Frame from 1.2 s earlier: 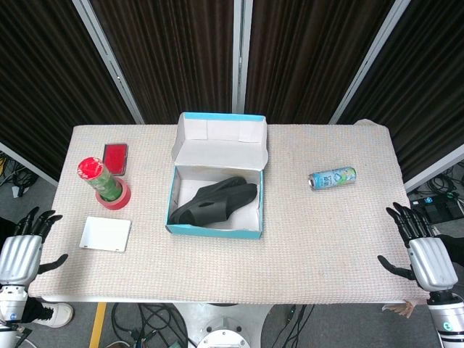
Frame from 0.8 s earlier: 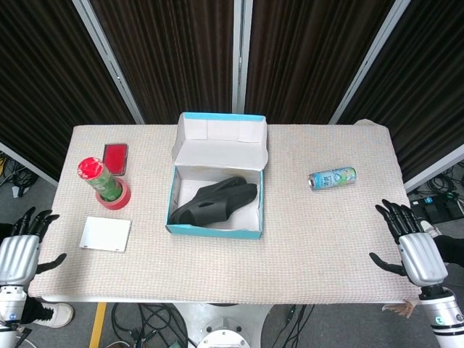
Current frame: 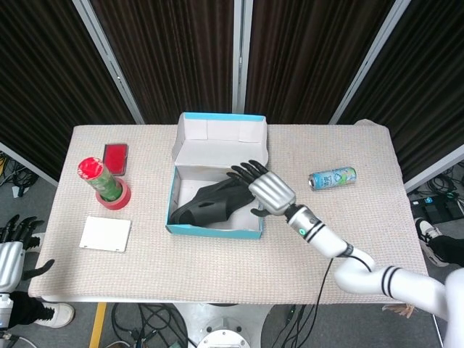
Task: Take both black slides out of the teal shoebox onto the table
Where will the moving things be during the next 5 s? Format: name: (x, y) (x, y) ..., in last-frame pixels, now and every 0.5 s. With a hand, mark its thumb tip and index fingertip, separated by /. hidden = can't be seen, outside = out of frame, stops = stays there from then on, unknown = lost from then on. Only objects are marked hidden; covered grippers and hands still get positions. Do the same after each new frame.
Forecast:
black slide sandal: (214, 205) (213, 205) (214, 200) (239, 189) (302, 197) (322, 209) (316, 208) stops
black slide sandal: (210, 199) (210, 199) (212, 202) (215, 207) stops
left robot hand: (54, 261)/(43, 222) (52, 261)/(41, 222) (51, 260)/(40, 222) (53, 257)/(43, 219) (58, 253)/(49, 214) (68, 246)/(63, 206) (119, 228)/(123, 188) (186, 211)/(200, 173) (206, 221)/(221, 185) (202, 218)/(219, 183) (205, 219)/(219, 189)
right robot hand: (252, 211)/(227, 173) (221, 208)/(199, 177) (211, 204)/(193, 181) (233, 193)/(218, 173) (299, 196)/(285, 176) (328, 207)/(317, 179) (349, 204)/(345, 161) (376, 199)/(379, 146) (373, 203)/(374, 150) (375, 203)/(378, 151) (379, 202)/(385, 149)

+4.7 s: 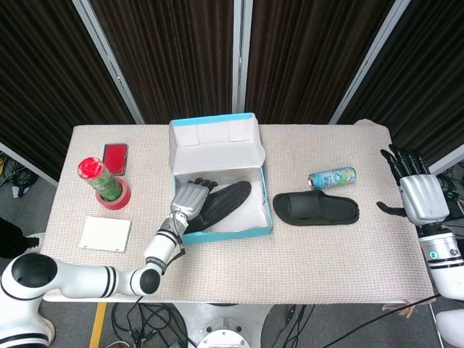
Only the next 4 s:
black slide sandal: (216, 207) (219, 209) (220, 204) (173, 187) (123, 201) (109, 218) (124, 226) (130, 239) (133, 246)
left robot hand: (202, 218)/(217, 184) (207, 219)/(220, 191) (205, 213)/(220, 189) (154, 202)/(165, 173) (106, 220)/(113, 190) (96, 234)/(103, 204) (98, 237)/(104, 202) (50, 246)/(45, 205) (22, 251)/(10, 207)
right robot hand: (377, 203)/(381, 151) (381, 201)/(389, 148) (380, 200)/(389, 147) (379, 201)/(387, 148) (380, 203)/(389, 149) (385, 205)/(397, 152) (389, 210)/(401, 157) (390, 232)/(401, 181) (390, 245)/(401, 195)

